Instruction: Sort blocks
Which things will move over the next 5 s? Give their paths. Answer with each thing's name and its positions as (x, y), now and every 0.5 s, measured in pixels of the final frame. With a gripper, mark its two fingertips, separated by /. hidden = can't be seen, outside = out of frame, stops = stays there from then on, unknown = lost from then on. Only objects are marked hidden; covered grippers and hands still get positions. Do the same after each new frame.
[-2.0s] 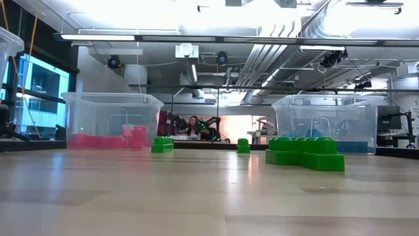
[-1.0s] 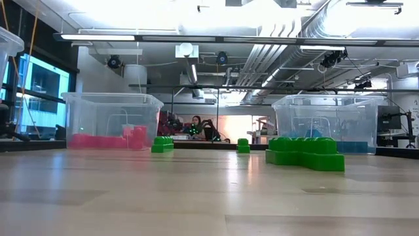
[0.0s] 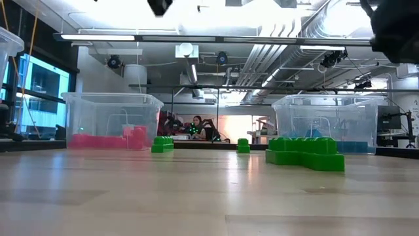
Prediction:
robot's right gripper: outside outside (345, 51)/(346, 52) outside outside outside outside (124, 34)/(134, 54) (268, 105)/(264, 115) (331, 130)/(364, 133) (306, 150)/(331, 151)

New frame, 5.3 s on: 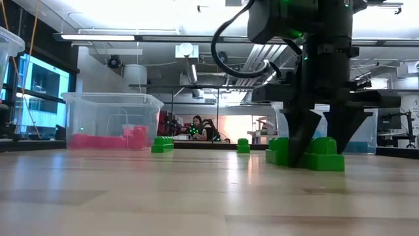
long green block: (310, 154) (305, 123) (208, 5) (94, 2) hidden (3, 1) hidden hidden hidden hidden hidden
green two-stud block: (282, 151) (251, 151) (247, 151) stops
robot's left gripper: outside outside outside outside outside outside outside outside outside (154, 5)/outside (169, 41)/(170, 7)
robot's right gripper: (309, 165)/(330, 165) (341, 144)/(343, 144) outside outside outside outside outside/(93, 28) (234, 116)/(235, 119) (242, 131)/(257, 133) (248, 159)/(262, 156) (258, 159)/(266, 156)

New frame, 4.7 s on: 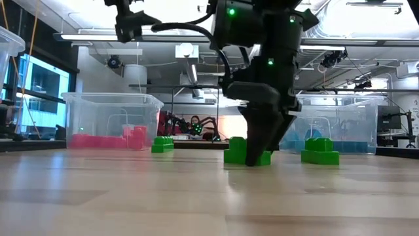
green two-stud block: (247, 151) (247, 151) (219, 84) (191, 17) (184, 2) (171, 6) hidden hidden hidden hidden hidden
robot's left gripper: (160, 21)/outside (166, 37)/(164, 1) (156, 4)/outside (173, 6)/outside (188, 4)/outside outside (122, 25)/(120, 15) outside outside (43, 0)/outside (153, 105)/(173, 99)
robot's right gripper: (261, 160)/(270, 157) (259, 158)/(262, 157) (216, 69)/(216, 69) (191, 16)/(191, 16) (192, 12)/(192, 12) (188, 1)/(189, 4) outside (196, 1)/(201, 18) (200, 6)/(205, 22) outside outside

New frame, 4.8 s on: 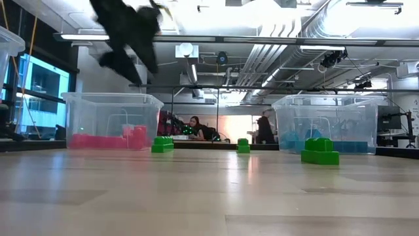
long green block: (162, 145) (162, 145) (162, 145) (162, 145) (171, 145) (191, 106) hidden hidden hidden hidden hidden
robot's left gripper: (140, 83)/(154, 70) (147, 116)/(170, 115) (151, 143)/(174, 143) (154, 152)/(177, 152) (162, 153)/(174, 154) (176, 113)/(181, 113) outside outside outside (157, 3)/outside (207, 60)/(205, 26)
robot's right gripper: outside outside outside outside outside outside outside outside outside (259, 20)/(268, 34) (314, 90)/(332, 89)

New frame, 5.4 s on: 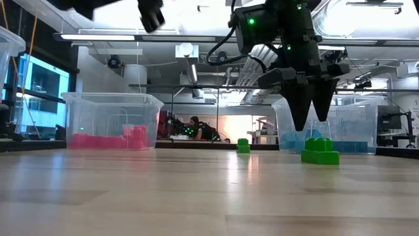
green two-stud block: (319, 152) (319, 152) (319, 152) (293, 121) (234, 48) (211, 9) (205, 16) (203, 16) (202, 15) (198, 23) (192, 35)
robot's left gripper: outside outside outside outside outside (184, 3)/outside (187, 22)/outside (193, 33)/(189, 7) (197, 26)/outside (198, 22)/(197, 10) (158, 63)/(157, 56)
robot's right gripper: (312, 124)/(324, 120) (322, 128)/(339, 130) (318, 161)/(335, 162) (320, 161)/(324, 162) (215, 37)/(215, 37) (209, 30)/(209, 30) (203, 33)/(203, 33) (200, 29)/(200, 29) (199, 29)/(199, 29) (199, 30)/(199, 31) (203, 20)/(210, 33)

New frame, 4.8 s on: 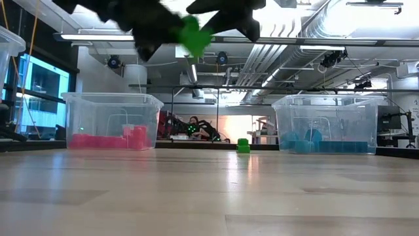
robot's left gripper: (189, 35)/(187, 25) (27, 16)/outside outside outside (82, 1)/outside (116, 19)/outside (116, 17)/outside (116, 11)/outside outside (126, 8)/outside (129, 17)/outside
robot's right gripper: (198, 25)/(201, 33) (207, 29)/(216, 42) (215, 45)/(224, 56) (219, 47)/(228, 58) (227, 74)/(241, 80) (234, 122)/(248, 120) (236, 145)/(251, 143) (243, 150)/(244, 150) (246, 129)/(246, 129) (242, 130)/(242, 130) (244, 137)/(244, 137)

